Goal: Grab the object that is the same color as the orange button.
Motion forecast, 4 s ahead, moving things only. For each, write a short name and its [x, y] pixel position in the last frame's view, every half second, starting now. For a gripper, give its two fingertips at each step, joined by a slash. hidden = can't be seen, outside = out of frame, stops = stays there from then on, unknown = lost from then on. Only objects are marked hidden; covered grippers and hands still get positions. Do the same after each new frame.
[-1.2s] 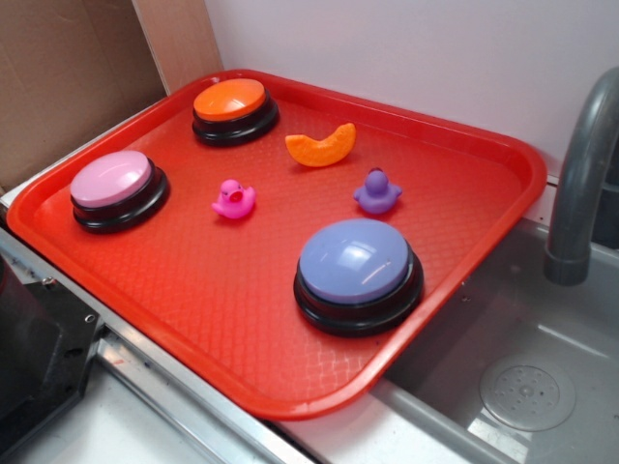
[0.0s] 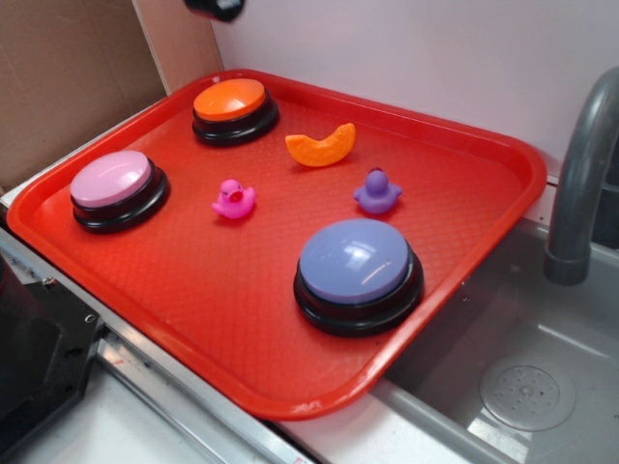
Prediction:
orange toy fruit slice: [321, 149] [321, 149] [321, 149] [321, 149] [321, 149] [313, 145] [299, 138] [222, 73] [150, 11]
robot's right gripper: [160, 4]/[214, 23] [231, 64]/[258, 94] [261, 97]/[280, 124] [288, 122]/[298, 155] [310, 138]/[320, 173] [318, 153]/[327, 181] [309, 159]/[316, 176] [215, 80]/[234, 91] [117, 10]/[142, 17]

